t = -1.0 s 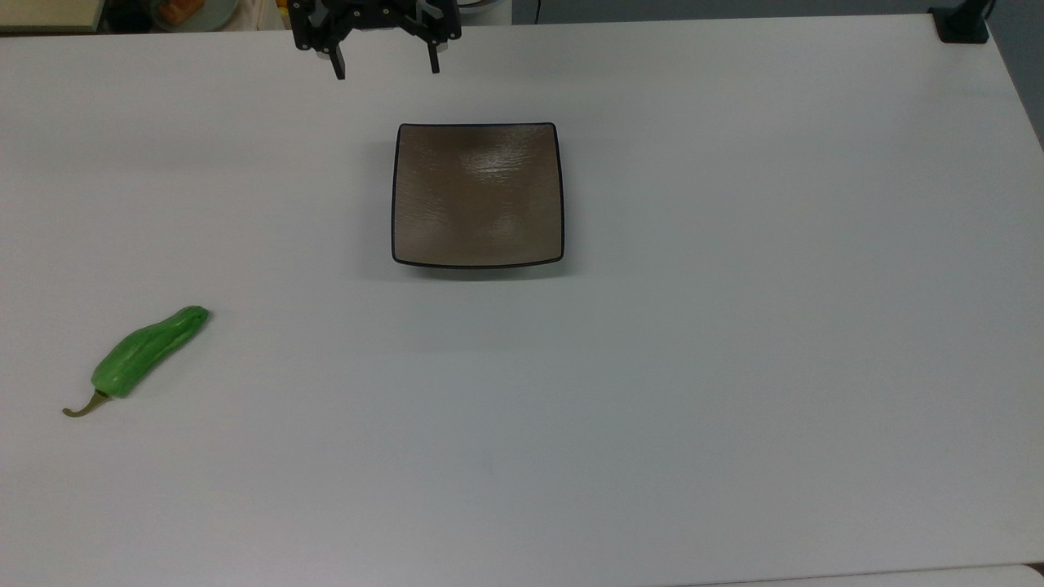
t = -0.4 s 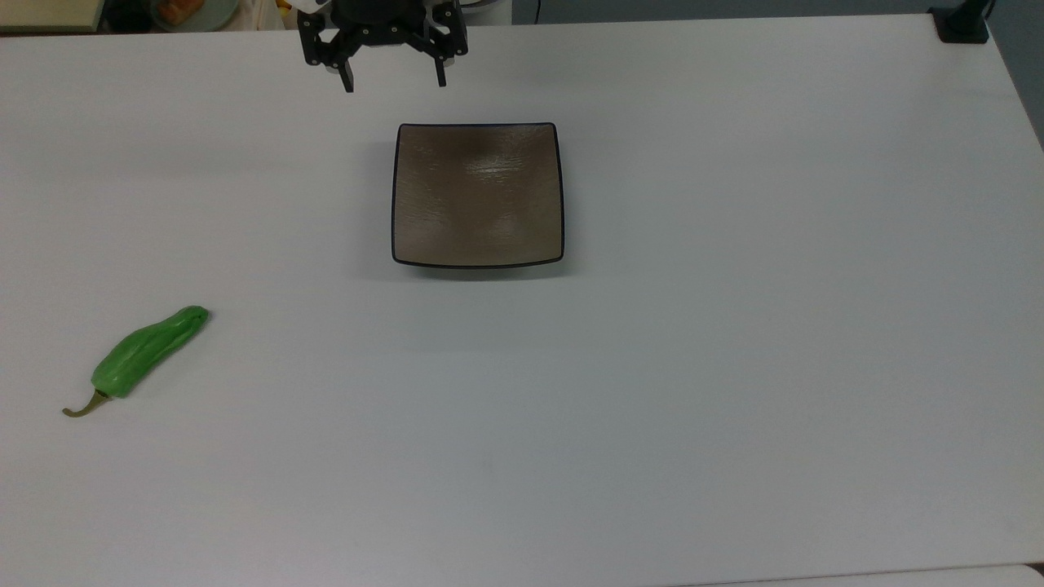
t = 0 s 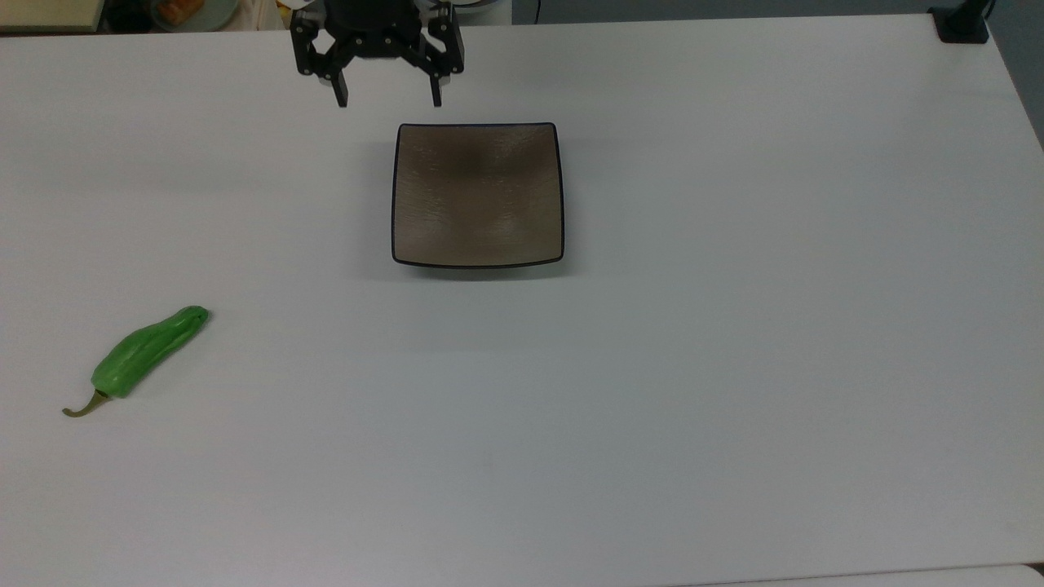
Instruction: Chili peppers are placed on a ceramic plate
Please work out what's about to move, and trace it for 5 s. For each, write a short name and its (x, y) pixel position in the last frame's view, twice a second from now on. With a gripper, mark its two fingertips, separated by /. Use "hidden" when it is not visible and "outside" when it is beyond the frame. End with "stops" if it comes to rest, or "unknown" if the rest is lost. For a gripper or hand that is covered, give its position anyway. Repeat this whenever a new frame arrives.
green chili pepper: (145, 354) (145, 354) (145, 354) (145, 354) (145, 354) (145, 354) (145, 354) (142, 353) (134, 352) (135, 347) (174, 316)
gripper: (347, 101)/(433, 100) (317, 138)/(404, 143) (238, 173)/(321, 191) (175, 229)/(240, 262) (129, 280)/(173, 323) (120, 314)/(161, 358) (117, 326)/(156, 371) (122, 332)/(156, 373) (129, 351)/(145, 366) (127, 357)/(144, 372) (164, 321)/(183, 336)

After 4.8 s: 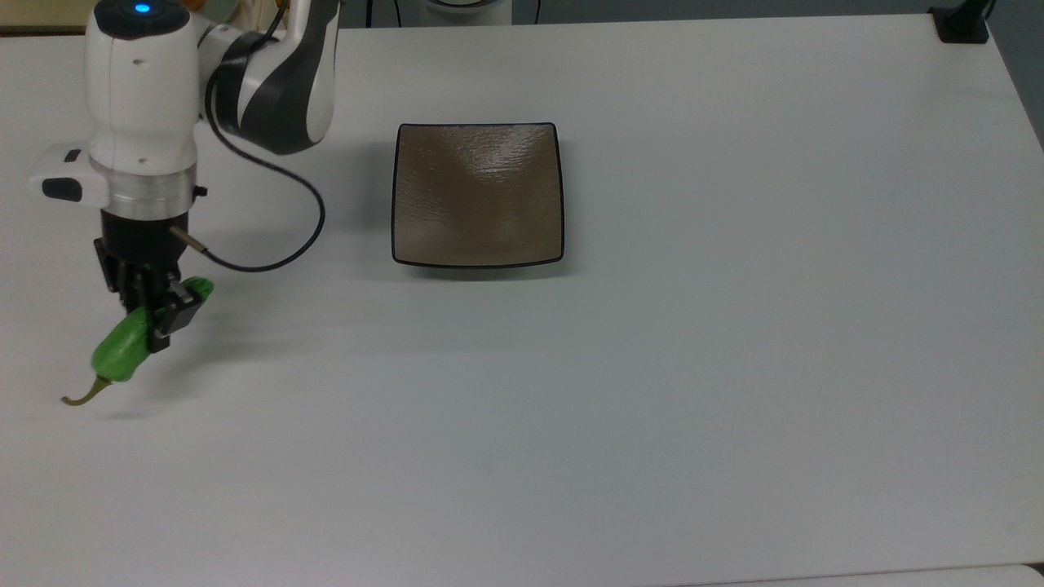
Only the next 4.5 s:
green chili pepper: (142, 333) (237, 281) (334, 216) (406, 179) (448, 186) (492, 197) stops
gripper: (136, 335)/(154, 350) (231, 290)/(252, 303) (337, 210)/(362, 220) (404, 166)/(430, 173) (428, 162)/(455, 168) (408, 148)/(480, 163) (402, 129)/(479, 134) (396, 82)/(480, 84) (412, 71)/(499, 70) (402, 59)/(490, 57)

